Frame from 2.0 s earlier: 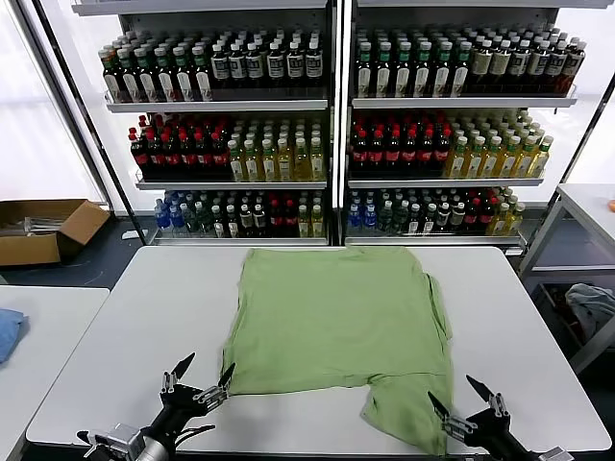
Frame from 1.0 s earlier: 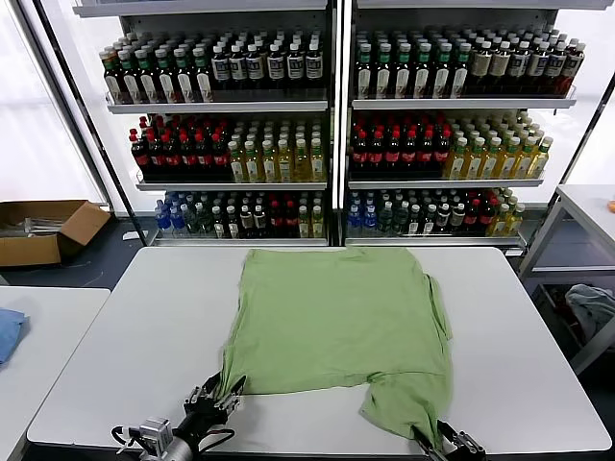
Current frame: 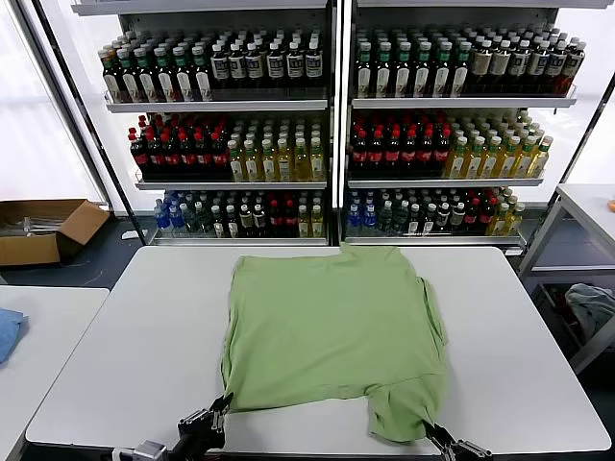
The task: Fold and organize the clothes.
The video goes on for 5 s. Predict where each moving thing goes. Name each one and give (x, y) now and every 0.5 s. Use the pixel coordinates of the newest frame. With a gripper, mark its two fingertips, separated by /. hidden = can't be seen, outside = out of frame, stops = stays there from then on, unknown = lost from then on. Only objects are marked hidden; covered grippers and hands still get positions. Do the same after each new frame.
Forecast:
green polo shirt: (339, 337) (334, 343) (329, 330) (327, 316) (327, 314) (327, 314) (327, 314) (328, 315) (328, 323) (326, 342) (319, 360)
robot's left gripper: (229, 396)/(231, 396) (223, 404)/(226, 405) (222, 367)/(224, 368) (222, 335)/(224, 336) (211, 328)/(227, 331) (206, 350)/(241, 356) (217, 358)/(247, 363) (227, 360)/(237, 361) (228, 366)/(230, 366) (211, 388)/(213, 389) (189, 415)/(195, 417)
robot's right gripper: (427, 428)/(425, 429) (423, 410)/(421, 411) (421, 334)/(419, 335) (403, 305)/(398, 306) (417, 301)/(392, 307) (432, 341)/(397, 351) (426, 358)/(408, 361) (419, 364)/(417, 365) (421, 375)/(418, 375) (423, 405)/(420, 406) (427, 420)/(417, 423)

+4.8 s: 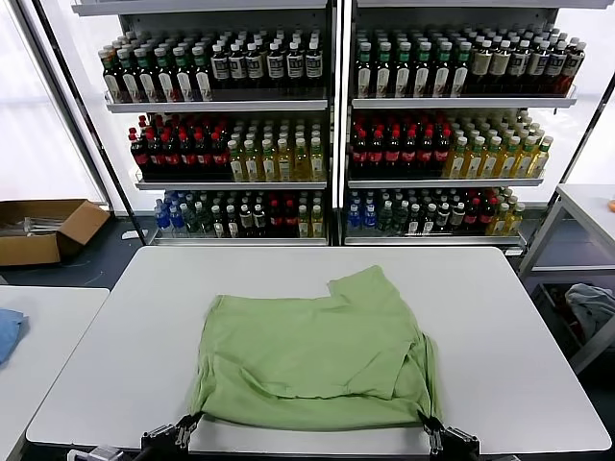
green polo shirt: (321, 357) (315, 364) (313, 366) (313, 366) (313, 366) (313, 366) (313, 366) (311, 365) (308, 362) (307, 370) (309, 391)
robot's left gripper: (199, 413)/(202, 413) (164, 412)/(185, 416) (132, 368)/(172, 378) (175, 318)/(208, 327) (200, 294)/(229, 299) (210, 295)/(236, 300) (221, 302)/(230, 304) (221, 297)/(223, 298) (218, 282)/(220, 282) (207, 305)/(209, 305) (202, 353)/(204, 354)
robot's right gripper: (420, 423)/(416, 424) (446, 388)/(422, 393) (443, 313)/(409, 320) (414, 280)/(385, 288) (402, 278)/(375, 285) (390, 283)/(366, 290) (378, 289)/(370, 292) (375, 282)/(373, 282) (380, 275)/(378, 276) (402, 308)/(399, 308) (414, 365)/(412, 366)

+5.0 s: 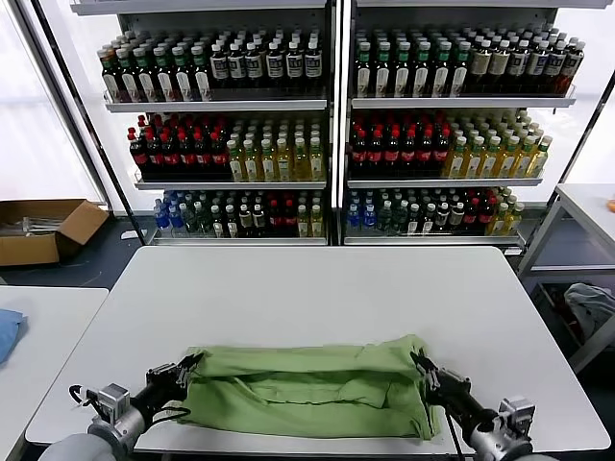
green polo shirt: (309, 391) (309, 392) (309, 392) (307, 392) (303, 391) (283, 389) (210, 378) (161, 369) (187, 376) (196, 379) (196, 379)
robot's left gripper: (202, 353)/(204, 354) (172, 356)/(193, 362) (161, 368)/(201, 368) (174, 382)/(203, 380) (194, 385)/(199, 385) (166, 375)/(169, 375) (39, 333)/(42, 332) (100, 304)/(103, 304) (192, 332)/(195, 332) (237, 361)/(253, 363) (206, 344)/(244, 346)
robot's right gripper: (414, 365)/(412, 366) (460, 361)/(438, 363) (521, 350)/(479, 350) (535, 347)/(492, 345) (541, 343)/(499, 338) (542, 336)/(501, 331) (538, 336)/(497, 331) (534, 336)/(493, 332) stops

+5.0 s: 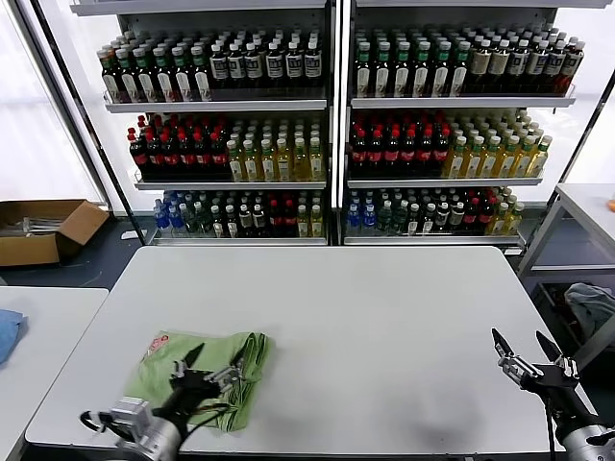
green polo shirt: (196, 379) (196, 379) (196, 379) (188, 379) (179, 378) (158, 373) (119, 360) (176, 367) (248, 372) (271, 369) (278, 368)
robot's left gripper: (206, 344)/(244, 346) (131, 342)/(170, 338) (136, 361)/(173, 353) (161, 366)/(179, 361) (162, 365)/(165, 364) (70, 352)/(73, 351) (39, 323)/(42, 322) (229, 349)/(231, 348) (317, 369)/(319, 368) (321, 338)/(330, 335) (274, 326)/(301, 318)
robot's right gripper: (531, 336)/(489, 332) (526, 339)/(484, 336) (522, 338)/(480, 336) (523, 336)/(479, 334) (524, 334)/(480, 332) (524, 331)/(481, 329) (533, 332)/(489, 329) (545, 337)/(500, 332) (537, 340)/(492, 336) (494, 347)/(452, 347) (390, 357)/(356, 359)

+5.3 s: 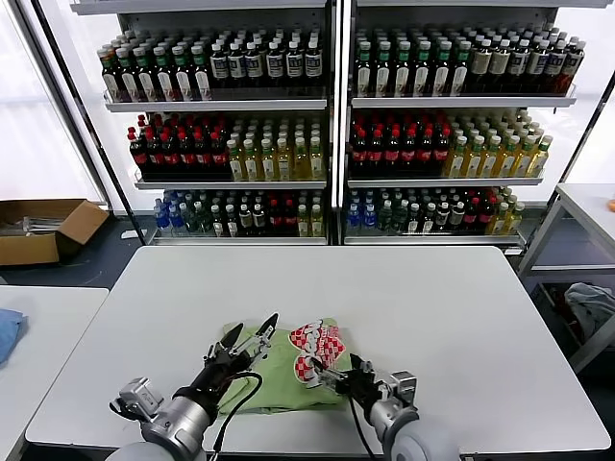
green polo shirt: (279, 369) (281, 370) (321, 366) (356, 363) (363, 362) stops
robot's left gripper: (246, 324)/(278, 315) (234, 322)/(267, 312) (228, 322)/(260, 312) (197, 310)/(234, 307) (180, 310)/(221, 313) (178, 319)/(219, 322) (178, 324)/(218, 328) (179, 327)/(220, 330) (182, 325)/(222, 329) (179, 326)/(219, 330) (172, 323)/(213, 326)
robot's right gripper: (343, 357)/(310, 362) (322, 361)/(308, 365) (376, 363)/(372, 364) (445, 332)/(423, 338) (431, 313)/(396, 322) (399, 333)/(365, 341) (410, 338)/(372, 347) (432, 375)/(393, 382) (418, 339)/(380, 345) (398, 333)/(362, 341) (455, 307)/(416, 310)

